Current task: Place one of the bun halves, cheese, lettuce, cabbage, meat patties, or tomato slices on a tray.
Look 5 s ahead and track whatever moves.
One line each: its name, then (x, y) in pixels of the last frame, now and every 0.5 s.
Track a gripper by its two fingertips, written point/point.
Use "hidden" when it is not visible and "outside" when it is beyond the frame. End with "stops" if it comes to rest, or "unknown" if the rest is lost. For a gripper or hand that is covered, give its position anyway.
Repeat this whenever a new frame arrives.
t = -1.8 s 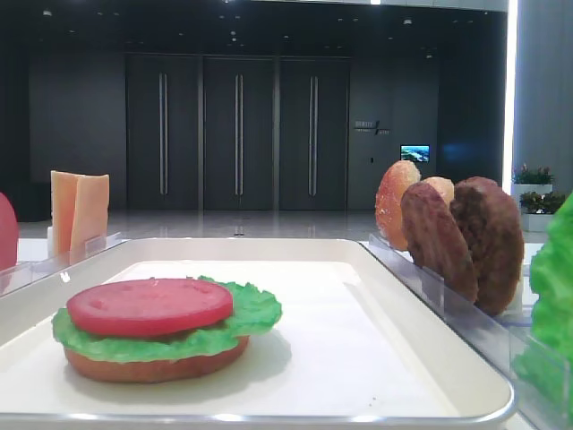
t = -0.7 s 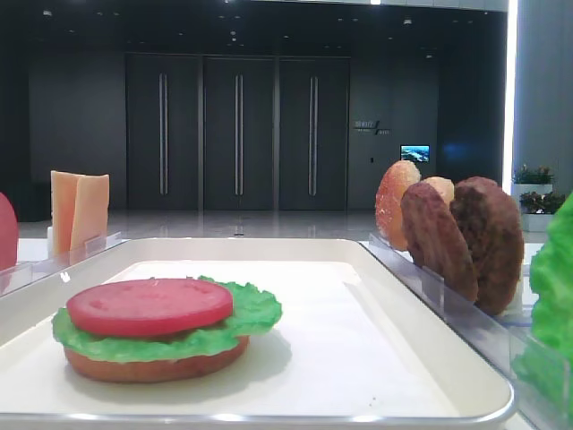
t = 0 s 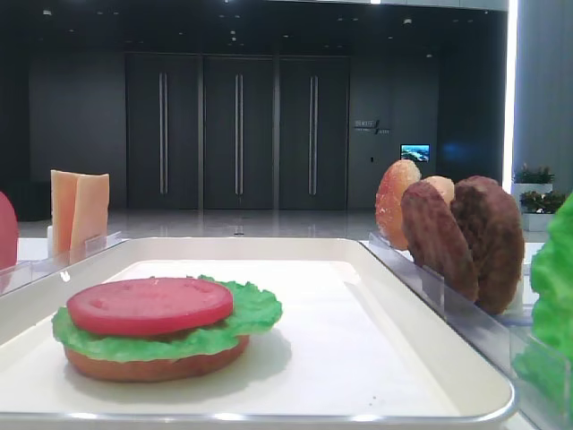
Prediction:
black robot gripper: outside outside outside (432, 64)/(518, 78) (406, 101)/(493, 113) (384, 134)/(469, 146) (373, 147)/(457, 162) (368, 149)/(451, 165) (372, 181)/(453, 194) (378, 211)/(456, 217) (396, 223)/(452, 224)

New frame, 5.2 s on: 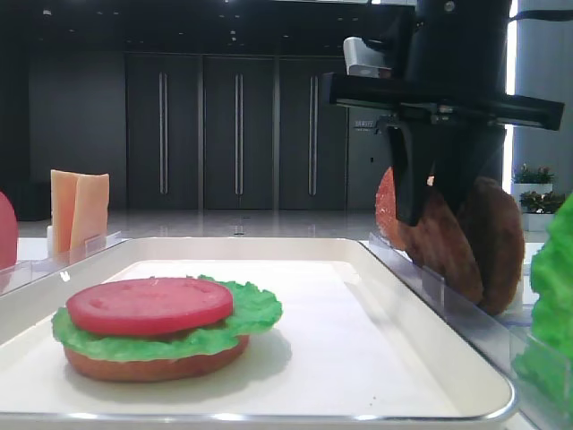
brown meat patty: (441, 245) (426, 175) (456, 98) (478, 24) (334, 51) (190, 77) (89, 107) (119, 148) (134, 196) (138, 237) (139, 243)
black robot gripper: (408, 223)/(447, 220) (411, 144)/(447, 139) outside outside outside outside (113, 48)/(141, 92) (141, 93)/(169, 135) (157, 141)/(186, 180) (160, 182)/(190, 220) (160, 191)/(187, 230)

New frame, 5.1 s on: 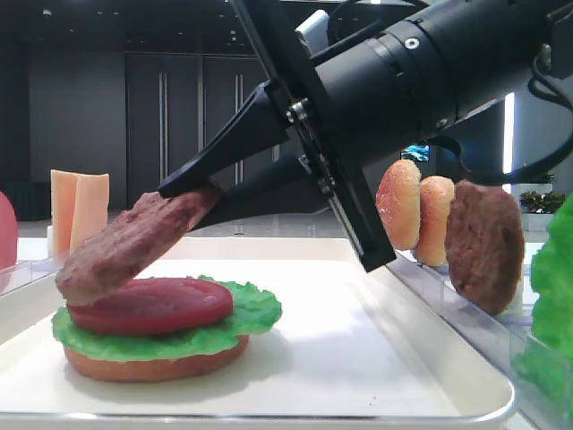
brown meat patty: (139, 242) (149, 251) (163, 275) (170, 289) stops
black robot gripper: (160, 190)/(186, 229) (147, 163)/(201, 240) (173, 154)/(243, 236) (323, 157)/(390, 206) (501, 154)/(564, 176) outside outside outside outside outside outside

